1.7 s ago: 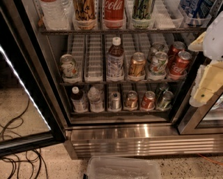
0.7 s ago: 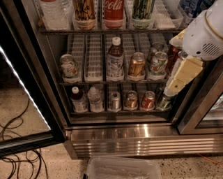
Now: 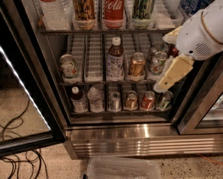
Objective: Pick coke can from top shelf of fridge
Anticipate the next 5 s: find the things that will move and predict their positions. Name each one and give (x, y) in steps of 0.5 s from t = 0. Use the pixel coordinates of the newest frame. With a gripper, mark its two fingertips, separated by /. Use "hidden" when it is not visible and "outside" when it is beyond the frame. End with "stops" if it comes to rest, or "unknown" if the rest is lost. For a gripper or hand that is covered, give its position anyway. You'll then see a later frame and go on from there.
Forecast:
robot gripper: (156, 90)/(163, 38) (145, 83)/(165, 33) (139, 76)/(166, 27) (132, 66)/(163, 17) (116, 51)/(156, 0) (107, 49)/(150, 1) (98, 46)/(145, 3) (85, 45)/(136, 7) (74, 46)/(128, 14) (75, 45)/(133, 15) (78, 43)/(138, 12)

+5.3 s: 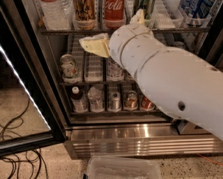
robot gripper: (80, 41)/(141, 10) (90, 20)/(138, 1) (90, 7)/(132, 0) (89, 1)/(129, 0) (90, 1)/(130, 0) (91, 0)/(131, 0) (91, 0)/(130, 0) (93, 1)/(130, 0) (95, 0)/(130, 0) (97, 1)/(133, 0) (100, 1)/(133, 0)

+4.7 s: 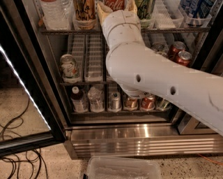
red Coca-Cola can: (114, 10) (114, 10) (115, 8) (115, 7) (115, 6) (116, 4) (116, 2) (115, 0) (112, 3) (111, 8) (109, 15)
robot gripper: (99, 2)/(133, 0) (100, 1)/(133, 0) (100, 0)/(133, 0) (100, 0)/(132, 0) (103, 0)/(128, 0) (103, 0)/(128, 0) (103, 0)/(127, 0) (102, 0)/(125, 0) (98, 0)/(121, 0) (96, 0)/(118, 0) (93, 7)/(114, 5)

